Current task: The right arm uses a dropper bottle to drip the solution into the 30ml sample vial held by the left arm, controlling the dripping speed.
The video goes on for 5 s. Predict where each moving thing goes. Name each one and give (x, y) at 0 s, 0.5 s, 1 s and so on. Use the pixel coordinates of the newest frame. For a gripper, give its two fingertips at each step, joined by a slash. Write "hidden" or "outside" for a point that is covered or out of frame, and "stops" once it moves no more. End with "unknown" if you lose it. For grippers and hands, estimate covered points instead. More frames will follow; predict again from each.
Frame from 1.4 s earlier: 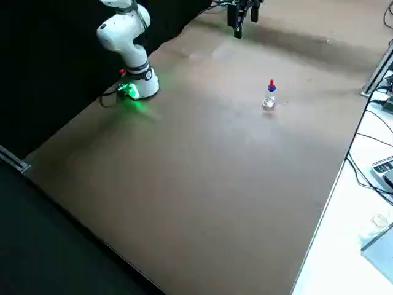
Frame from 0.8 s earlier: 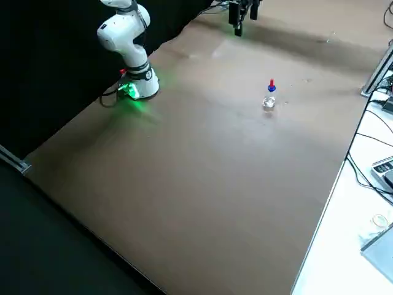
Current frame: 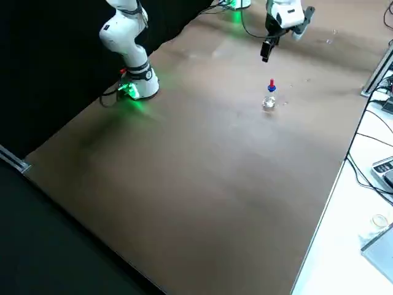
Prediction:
robot's left gripper: outside outside outside outside/(354, 3) (336, 16)/(350, 20) (332, 28)/(346, 31) (328, 32)/(343, 35) (325, 35)/(339, 38) (322, 37)/(337, 41) (325, 38)/(336, 41) (326, 38)/(335, 41)
robot's right gripper: (266, 61)/(275, 45) (274, 73)/(283, 59) (270, 82)/(278, 70) (268, 85)/(277, 76) (269, 87)/(275, 79) (269, 87)/(275, 81) (270, 87)/(274, 81) (270, 86)/(274, 82) stops

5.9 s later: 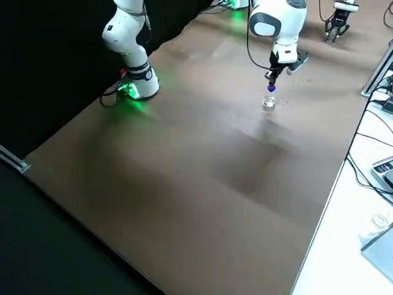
red-bulb glass dropper: (271, 89) (271, 89) (271, 89) (271, 89) (271, 89) (272, 88) (272, 86) (273, 83) (274, 79) (275, 75) (277, 70)
small clear glass vial: (331, 37) (331, 37) (332, 37) (333, 35) (335, 33) (336, 29) (331, 27) (324, 27) (318, 29) (312, 31) (306, 33)
robot's left gripper: (327, 39)/(334, 41) (327, 39)/(334, 41) (327, 40)/(333, 41) (328, 40)/(333, 41) (331, 38)/(336, 39) (334, 32)/(340, 33) (328, 31)/(334, 32) (320, 33)/(326, 34) (312, 35)/(318, 36) (306, 37)/(312, 38) (304, 38)/(310, 39)
robot's right gripper: (272, 84)/(272, 83) (271, 84)/(273, 83) (271, 84)/(273, 83) (271, 85)/(273, 83) (271, 85)/(273, 82) (272, 84)/(274, 82) (274, 80)/(276, 78) (274, 77)/(276, 75) (275, 73)/(277, 71) (275, 69)/(277, 67) (277, 65)/(279, 63)

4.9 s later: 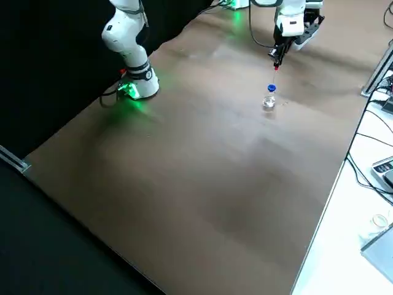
red-bulb glass dropper: (276, 72) (282, 60) (288, 48) (293, 37) (296, 32) (299, 26) stops
robot's right gripper: (277, 66)/(278, 64) (278, 61)/(280, 59) (285, 48)/(287, 46) (292, 29)/(294, 26) (294, 18)/(296, 15) (300, 11)/(302, 8) (300, 14)/(302, 11) (300, 14)/(302, 12) (302, 15)/(304, 12) (301, 15)/(302, 12) (300, 18)/(302, 15)

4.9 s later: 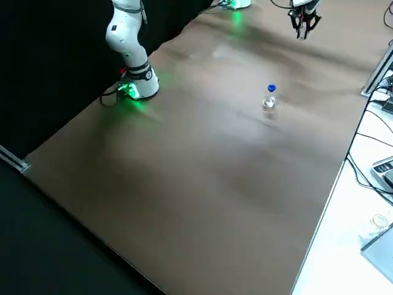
red-bulb glass dropper: (301, 25) (301, 26) (301, 27) (302, 27) (303, 28) (303, 27) (301, 30) (292, 48) (284, 61) (279, 68) (275, 74)
small clear glass vial: (302, 32) (302, 32) (302, 32) (303, 32) (304, 32) (308, 31) (312, 30) (322, 32) (327, 34) (329, 35) (330, 37)
robot's left gripper: (300, 39)/(306, 39) (300, 39)/(306, 39) (300, 39)/(306, 39) (300, 39)/(306, 39) (302, 38)/(308, 39) (302, 38)/(308, 39) (310, 36)/(316, 36) (319, 35)/(325, 36) (324, 38)/(329, 40) stops
robot's right gripper: (300, 16)/(302, 14) (300, 19)/(302, 16) (300, 18)/(301, 17) (301, 19)/(302, 18) (302, 19)/(303, 18) (301, 18)/(302, 17) (300, 24)/(300, 23) (291, 44)/(291, 43) (287, 55)/(288, 55) (279, 65)/(280, 64) (277, 68)/(277, 67)

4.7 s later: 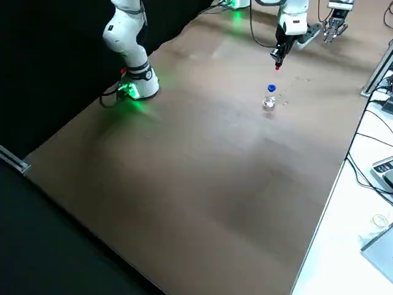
red-bulb glass dropper: (276, 72) (274, 75) (274, 77) stops
robot's left gripper: (326, 40)/(331, 41) (326, 40)/(332, 41) (326, 39)/(333, 41) (324, 33)/(339, 36) (329, 26)/(343, 29) (332, 12)/(346, 16) outside outside outside outside outside
robot's right gripper: (278, 66)/(279, 65) (276, 69)/(277, 68) (277, 70)/(277, 69) stops

